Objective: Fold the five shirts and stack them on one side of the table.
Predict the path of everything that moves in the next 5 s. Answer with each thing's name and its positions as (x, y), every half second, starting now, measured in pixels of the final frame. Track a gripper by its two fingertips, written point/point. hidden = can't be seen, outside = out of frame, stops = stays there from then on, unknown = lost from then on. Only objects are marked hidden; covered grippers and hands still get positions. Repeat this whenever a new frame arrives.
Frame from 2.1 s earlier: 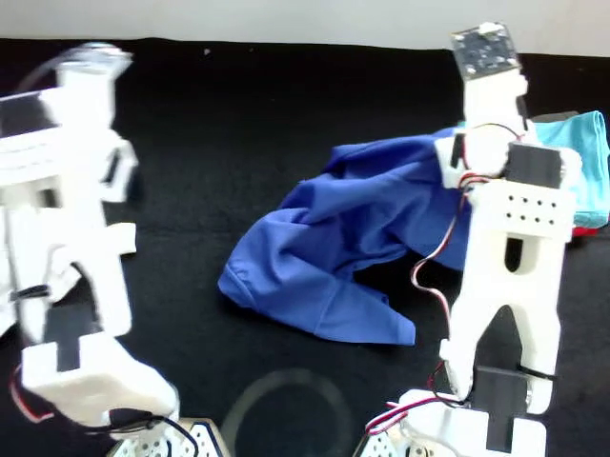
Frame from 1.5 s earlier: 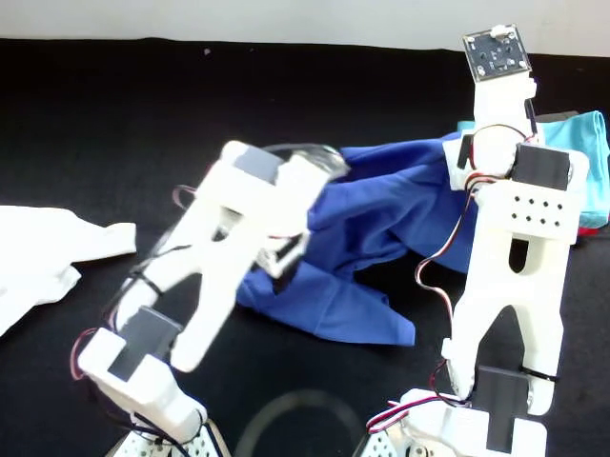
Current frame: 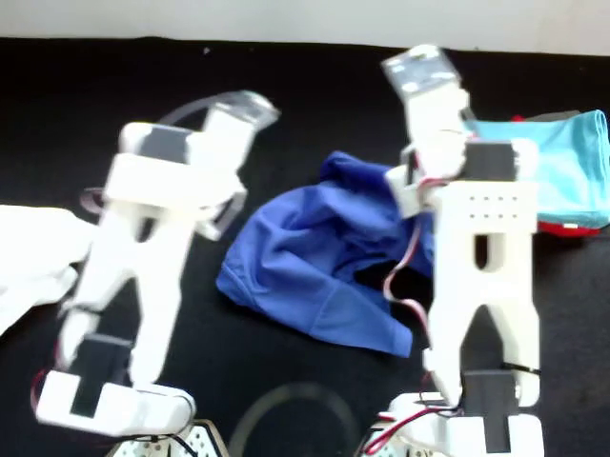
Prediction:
blue printed shirt: (336, 253) (336, 260) (344, 256) (352, 254) (347, 229) (328, 199) (339, 212) (347, 222) (346, 221) (350, 220) (379, 219)
left gripper: (213, 250)/(197, 241) (92, 268)/(77, 269) (27, 308)/(16, 315) (25, 314)/(15, 321) (59, 294)/(48, 299) (86, 280)/(74, 284) (86, 281)/(74, 285) (86, 282)/(74, 286) (62, 294)/(50, 299) (47, 301)/(35, 307) (98, 286)/(86, 289)
right gripper: (417, 203)/(424, 202) (283, 262)/(302, 248) (226, 300)/(238, 286) (256, 252)/(262, 247) (302, 163)/(308, 159) (323, 134)/(333, 130) (343, 163)/(359, 158) (328, 206)/(347, 197) (258, 267)/(273, 251) (270, 270)/(278, 260) (356, 244)/(361, 242)

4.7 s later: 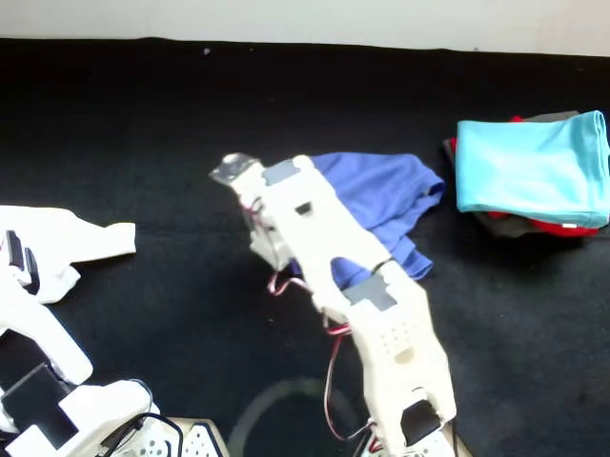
blue printed shirt: (353, 220) (397, 218) (442, 216) (469, 215) (468, 214) (464, 211) (459, 208) (406, 190) (332, 192) (315, 243) (297, 262)
left gripper: (47, 301)/(35, 307) (133, 276)/(119, 277) (219, 252)/(203, 247) (305, 260)/(288, 246) (374, 302)/(359, 280) (371, 287)/(360, 272) (368, 271)/(362, 263) (297, 226)/(292, 222) (199, 198)/(193, 195) (192, 276)/(175, 268) (214, 231)/(196, 223)
right gripper: (280, 263)/(286, 258) (407, 232)/(411, 231) (534, 201)/(535, 205) (608, 183)/(608, 189) (608, 182)/(608, 187) (606, 177)/(608, 182) (602, 172)/(607, 176) (554, 150)/(560, 153) (479, 138)/(487, 139) (460, 184)/(467, 185) (446, 258)/(453, 259)

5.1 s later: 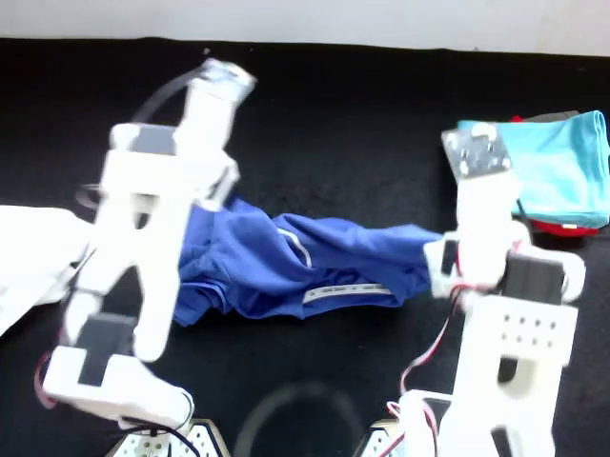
blue printed shirt: (294, 265) (304, 276) (314, 246) (332, 229) (322, 280) (300, 307) (295, 311) (295, 311) (298, 294) (317, 247) (342, 201)
left gripper: (220, 216)/(202, 208) (227, 245)/(218, 240) (212, 228)/(206, 225) (193, 235)/(187, 233) (186, 307)/(179, 303) (173, 270)/(151, 268) (234, 235)/(207, 228) (266, 249)/(243, 239) (244, 198)/(233, 193) (213, 154)/(207, 151) (189, 144)/(183, 141)
right gripper: (443, 274)/(450, 275) (468, 286)/(475, 287) (509, 232)/(516, 234) (547, 163)/(554, 166) (517, 212)/(523, 215) (468, 299)/(474, 301) (448, 336)/(454, 337) (445, 340)/(452, 341) (462, 294)/(468, 295) (503, 208)/(509, 209) (540, 132)/(546, 133)

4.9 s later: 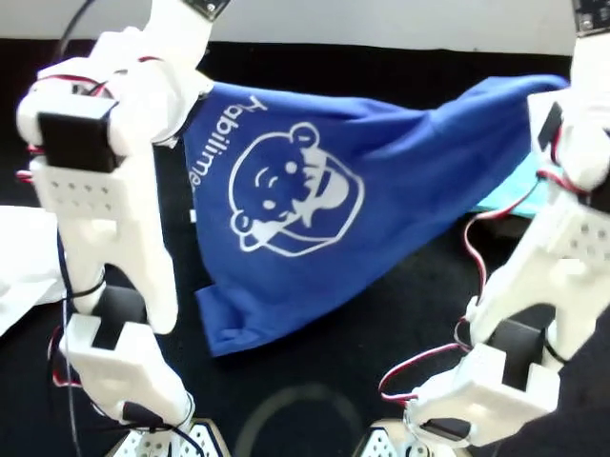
blue printed shirt: (340, 195) (348, 225) (317, 257) (303, 272) (302, 273) (302, 273) (302, 274) (302, 274) (304, 273) (321, 261) (331, 265)
left gripper: (189, 132)/(183, 129) (191, 192)/(185, 189) (189, 279)/(183, 276) (187, 317)/(179, 312) (211, 273)/(195, 265) (244, 239)/(224, 227) (254, 227)/(237, 217) (251, 211)/(240, 204) (245, 193)/(239, 190) (223, 200)/(217, 197) (213, 248)/(208, 244)
right gripper: (546, 124)/(553, 126) (514, 163)/(520, 163) (461, 263)/(468, 263) (432, 323)/(439, 322) (427, 335)/(434, 334) (427, 335)/(434, 334) (431, 328)/(437, 327) (437, 317)/(443, 316) (447, 299)/(454, 298) (485, 242)/(492, 242) (499, 220)/(505, 222)

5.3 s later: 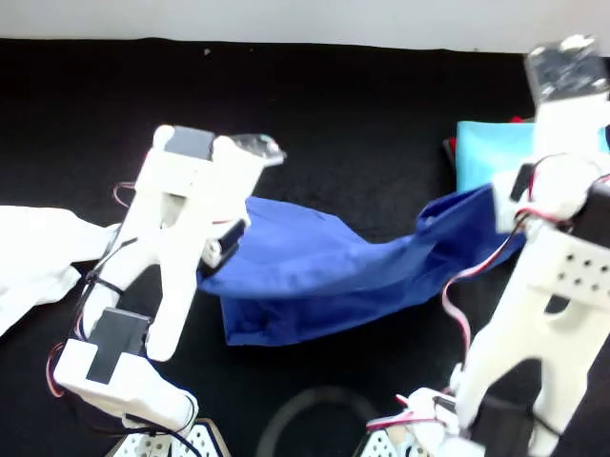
blue printed shirt: (336, 268) (311, 277) (311, 277) (311, 280) (312, 281) (312, 281) (311, 281) (317, 262) (336, 214) (358, 184) (383, 181)
left gripper: (208, 276)/(202, 272) (213, 320)/(198, 303) (217, 310)/(205, 302) (215, 331)/(207, 326) (208, 334)/(198, 318) (217, 337)/(202, 319) (218, 333)/(205, 320) (200, 282)/(194, 278) (183, 191)/(177, 188) (169, 139)/(163, 137) (159, 144)/(153, 143)
right gripper: (507, 208)/(514, 209) (462, 285)/(469, 285) (456, 299)/(462, 299) (456, 299)/(462, 299) (456, 299)/(462, 299) (456, 299)/(462, 299) (454, 297)/(461, 297) (472, 254)/(479, 255) (522, 155)/(529, 156) (566, 92)/(572, 94) (603, 85)/(604, 88)

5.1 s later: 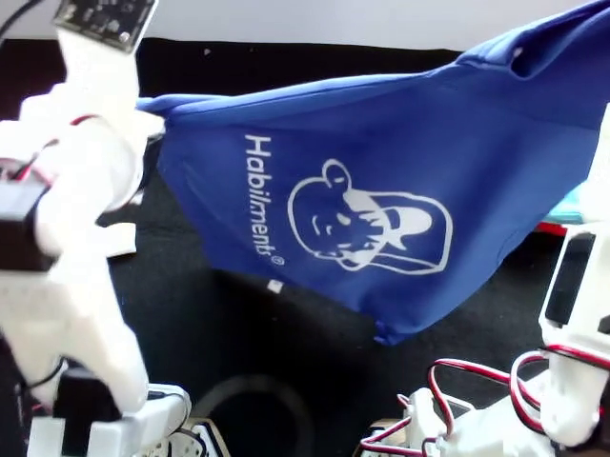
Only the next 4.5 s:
blue printed shirt: (388, 180) (376, 198) (290, 240) (282, 267) (282, 270) (282, 270) (283, 271) (283, 271) (284, 271) (295, 268)
left gripper: (157, 146)/(152, 144) (137, 147)/(132, 145) (140, 171)/(134, 169) (157, 227)/(151, 225) (157, 236)/(152, 234) (157, 236)/(152, 234) (157, 236)/(152, 234) (157, 236)/(152, 234) (157, 236)/(152, 234) (167, 236)/(161, 234)
right gripper: (608, 84)/(608, 87) (608, 109)/(608, 112) (436, 177)/(443, 176) (355, 272)/(370, 264) (347, 294)/(368, 284) (361, 289)/(384, 280) (353, 328)/(373, 319) (356, 336)/(367, 329) (373, 328)/(380, 325) (435, 252)/(441, 251)

